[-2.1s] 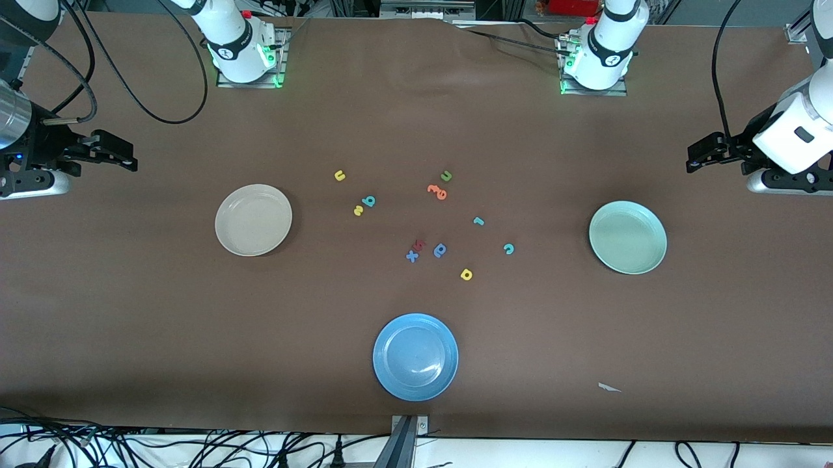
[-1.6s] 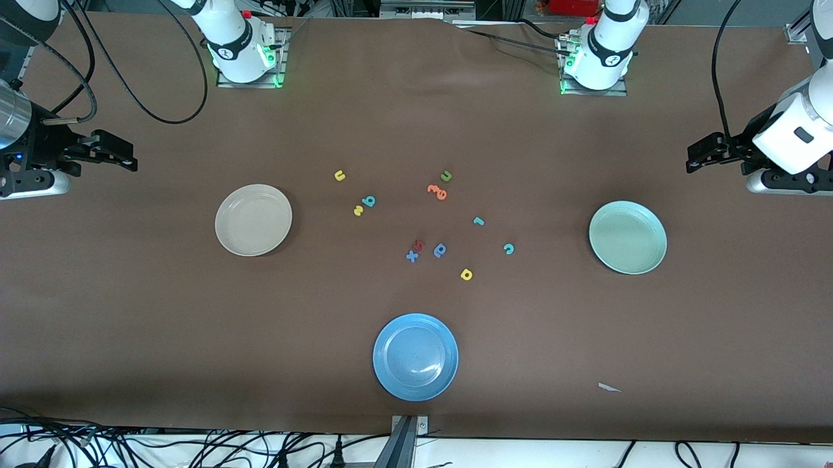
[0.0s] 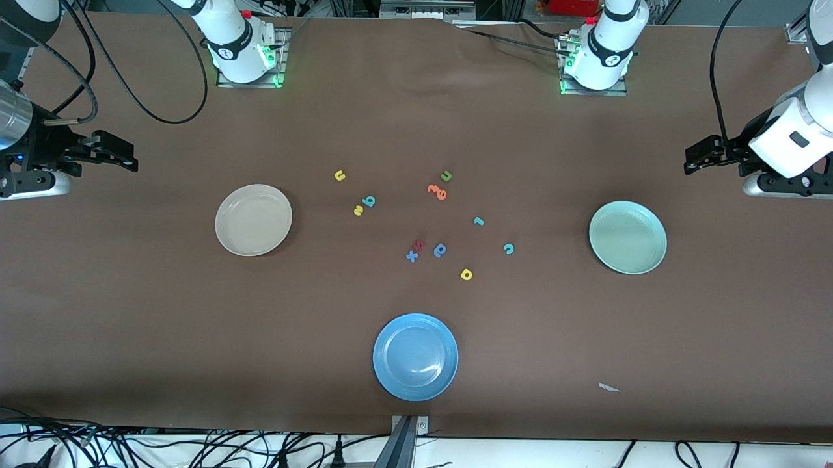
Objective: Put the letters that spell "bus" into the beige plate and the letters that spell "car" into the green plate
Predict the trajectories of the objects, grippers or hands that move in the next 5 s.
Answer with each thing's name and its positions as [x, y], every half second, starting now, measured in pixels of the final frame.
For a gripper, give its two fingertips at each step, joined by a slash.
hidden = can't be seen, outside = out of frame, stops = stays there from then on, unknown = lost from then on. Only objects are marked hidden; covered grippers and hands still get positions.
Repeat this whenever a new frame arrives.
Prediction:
robot's left gripper: [687, 169]/[738, 171] [659, 179]/[708, 180] [604, 213]/[648, 214] [552, 228]/[593, 228] [508, 251]/[545, 248] [501, 250]/[533, 246] [499, 246]/[523, 242] [499, 249]/[519, 245] [504, 249]/[513, 247] [504, 250]/[512, 248] [528, 250]/[538, 249]
robot's right gripper: [90, 176]/[139, 171] [91, 177]/[140, 172] [139, 183]/[186, 183] [229, 206]/[270, 207] [290, 198]/[327, 201] [307, 190]/[340, 193] [320, 183]/[352, 186] [325, 180]/[356, 183] stops

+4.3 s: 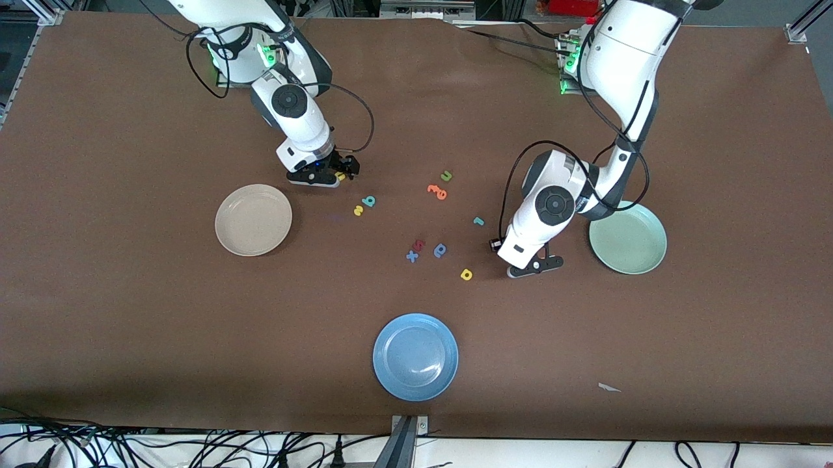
yellow letter u: [340, 175] [340, 175] [340, 175] hidden hidden hidden hidden hidden [264, 217] hidden [264, 217]
robot's left gripper: [504, 249]/[513, 247] [512, 251]/[521, 250] [581, 243]/[590, 244] [626, 237]/[637, 240] [593, 233]/[624, 242] [531, 235]/[565, 236] [489, 235]/[521, 226] [467, 232]/[492, 214] [466, 225]/[484, 207] [469, 222]/[483, 207] [472, 221]/[481, 212]
robot's right gripper: [323, 174]/[353, 177] [324, 175]/[354, 177] [329, 177]/[351, 178] [335, 178]/[349, 178] [337, 178]/[347, 178] [316, 182]/[326, 183] [259, 202]/[271, 200] [253, 212]/[266, 210] [244, 213]/[275, 208] [290, 202]/[322, 201] [340, 200]/[371, 203]

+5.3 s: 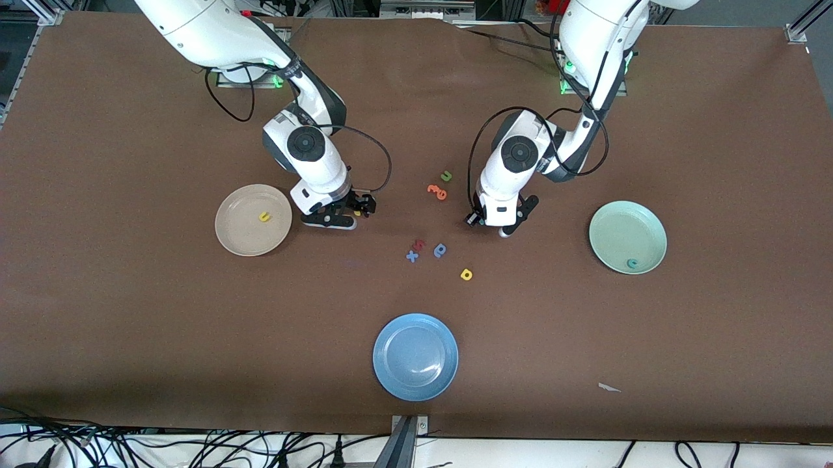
yellow letter s: [358, 209] [358, 209] hidden hidden hidden hidden hidden [277, 233] hidden [277, 233] [277, 233]
teal letter r: [478, 221] [478, 221] hidden hidden hidden hidden hidden hidden [620, 256] stops
robot's left gripper: [474, 221]/[479, 214] [475, 219]/[478, 215] [482, 226]/[485, 222] [527, 235]/[533, 232] [595, 245]/[602, 245] [623, 246]/[630, 249] [594, 247]/[623, 254] [511, 264]/[543, 253] [468, 273]/[494, 253] [461, 280]/[484, 258] [462, 280]/[479, 262]
robot's right gripper: [338, 211]/[368, 214] [343, 212]/[371, 215] [348, 214]/[368, 216] [356, 216]/[363, 216] [348, 217]/[355, 218] [288, 228]/[295, 228] [256, 226]/[268, 225] [246, 225]/[281, 221] [286, 214]/[320, 215] [338, 197]/[370, 201] [351, 201]/[382, 207]

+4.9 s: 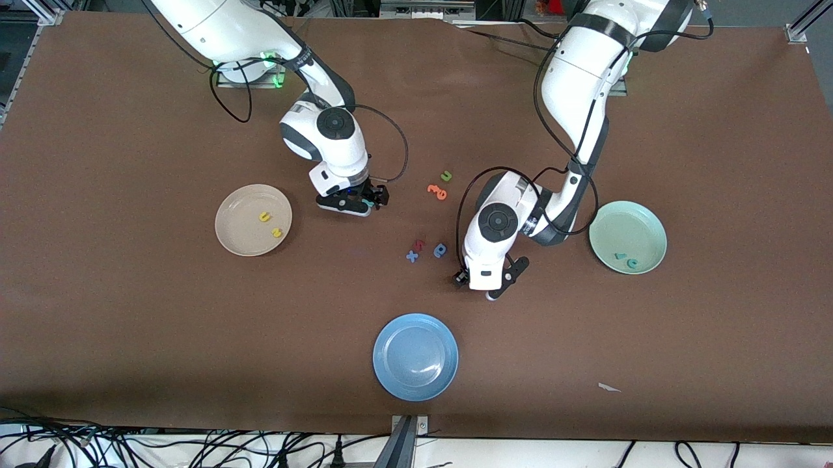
robot's left gripper: [462, 280]/[480, 262] [464, 279]/[477, 264] [465, 277]/[474, 267] [466, 276]/[472, 268] [491, 273]/[499, 266] [556, 261]/[567, 258] [608, 250]/[619, 249] [621, 237]/[640, 237] [630, 246]/[669, 247] [644, 239]/[686, 239] [677, 228]/[722, 231]
robot's right gripper: [349, 200]/[380, 206] [355, 205]/[379, 209] [362, 208]/[374, 210] [365, 209]/[369, 210] [356, 206]/[378, 210] [356, 201]/[385, 205] [362, 201]/[383, 204] [365, 202]/[380, 204] [366, 203]/[377, 204] [347, 213]/[358, 214] [291, 227]/[304, 226]

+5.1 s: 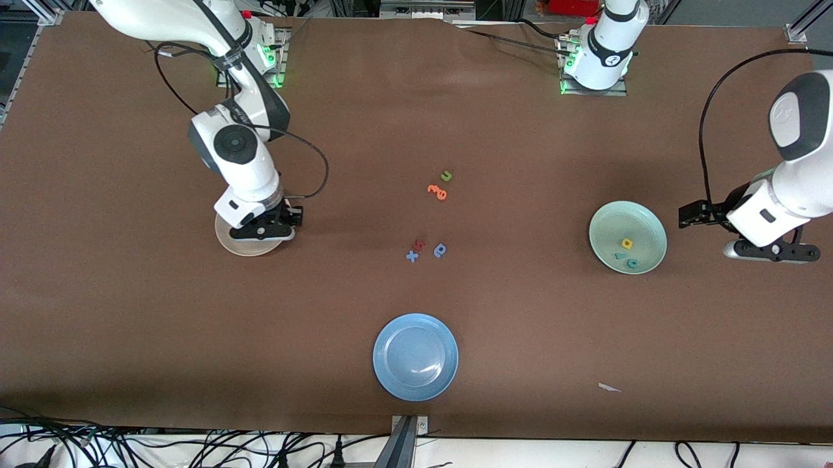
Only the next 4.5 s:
robot's left gripper: [683, 223]/[729, 226] [691, 192]/[743, 195] [686, 188]/[736, 191] stops
robot's right gripper: [276, 231]/[289, 230] [240, 233]/[253, 232] [224, 229]/[254, 226] [222, 224]/[258, 222] [198, 216]/[239, 218] [170, 210]/[215, 210] [134, 201]/[181, 202] [119, 185]/[167, 187] [97, 180]/[147, 179] [81, 177]/[133, 177]

